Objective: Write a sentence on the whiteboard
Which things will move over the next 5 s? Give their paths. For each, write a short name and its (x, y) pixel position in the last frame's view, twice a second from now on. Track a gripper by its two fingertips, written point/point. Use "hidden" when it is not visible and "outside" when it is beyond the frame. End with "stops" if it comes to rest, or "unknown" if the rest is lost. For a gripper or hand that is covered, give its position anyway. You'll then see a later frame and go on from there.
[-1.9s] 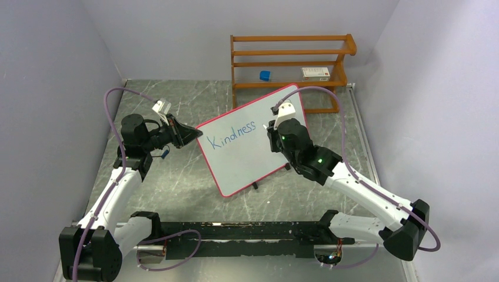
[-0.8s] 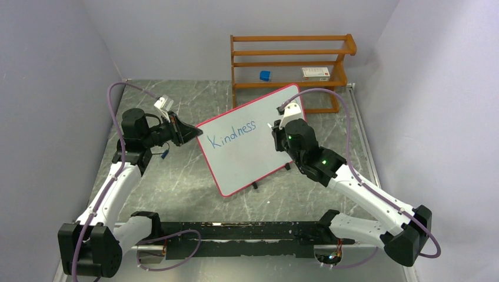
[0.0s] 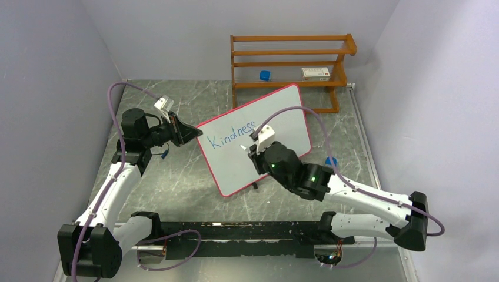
white marker pen: (249, 151) (239, 159) (235, 159) (231, 158) (231, 160) (231, 162) stops
robot's right gripper: (250, 153)/(252, 151) (239, 160)/(240, 159) (233, 159)/(235, 158) (233, 159)/(234, 158) (235, 162)/(237, 161) (237, 166)/(238, 165) (236, 163)/(237, 162) (236, 161)/(238, 159) (238, 161)/(240, 160) stops

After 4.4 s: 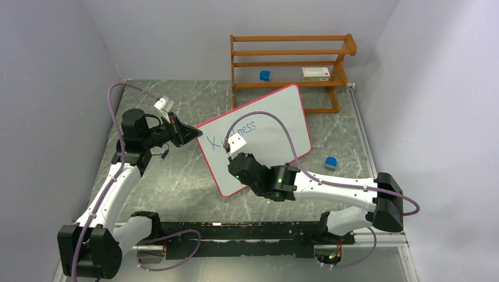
white marker pen: (234, 160) (235, 161) (241, 156) (241, 155) (241, 154) (242, 153) (241, 153) (240, 153) (241, 154) (243, 155) (245, 153)
robot's right gripper: (238, 164)/(240, 163) (237, 165)/(238, 164) (242, 158)/(244, 157) (242, 158)/(243, 157) (241, 159)/(242, 158) (243, 157)/(244, 156) (242, 155)/(244, 154) (240, 157)/(242, 156) (242, 160)/(243, 159) (246, 159)/(247, 157) (249, 154)/(250, 153)

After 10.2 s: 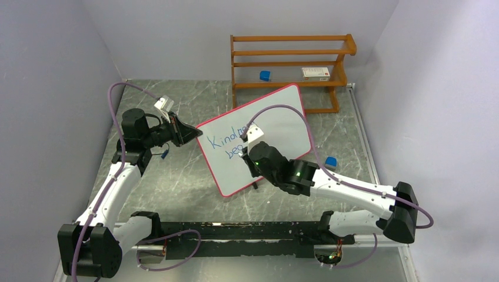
robot's right gripper: (246, 159)/(248, 158) (251, 155)/(252, 154) (252, 152)/(253, 151) (251, 153)/(253, 152) (251, 152)/(253, 151) (253, 151)/(255, 150) (253, 149)/(255, 148) (250, 150)/(252, 149) (250, 153)/(252, 152) (253, 154)/(254, 153) (255, 153)/(257, 152)

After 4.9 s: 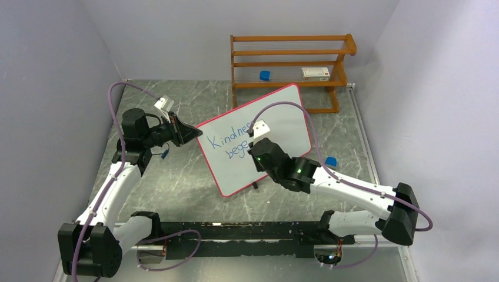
white marker pen: (253, 150) (258, 148) (257, 147) (257, 146) (259, 145) (260, 144) (258, 144) (258, 145) (259, 146) (261, 145) (264, 144)
robot's right gripper: (255, 153)/(257, 152) (258, 150)/(260, 149) (256, 149)/(258, 148) (256, 148)/(258, 148) (259, 146)/(261, 145) (258, 146)/(260, 146) (256, 146)/(258, 145) (257, 148)/(259, 147) (258, 151)/(260, 150) (260, 149)/(262, 149) (263, 146)/(265, 146)

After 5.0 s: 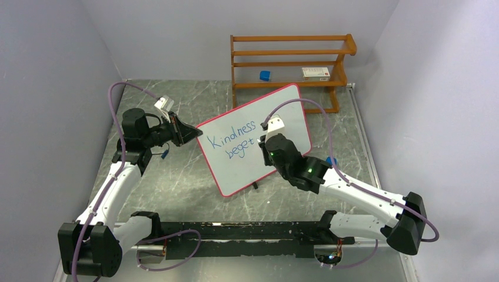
white marker pen: (264, 144) (264, 142) (263, 141) (262, 142) (263, 142) (264, 143) (265, 145) (268, 146) (265, 149) (259, 155) (252, 166)
robot's left gripper: (201, 132)/(201, 132) (201, 132)/(201, 132) (201, 132)/(201, 132) (201, 132)/(201, 132) (201, 132)/(201, 132) (201, 132)/(201, 132) (201, 132)/(201, 132) (200, 132)/(201, 132) (201, 145)/(203, 146) (209, 149)/(210, 149) (209, 149)/(209, 149)
robot's right gripper: (263, 146)/(265, 146) (263, 143)/(265, 142) (262, 143)/(264, 142) (260, 144)/(262, 143) (263, 147)/(264, 146) (264, 149)/(266, 148) (262, 149)/(264, 148) (266, 148)/(268, 147) (265, 150)/(267, 150) (258, 155)/(260, 154) (250, 168)/(252, 167)

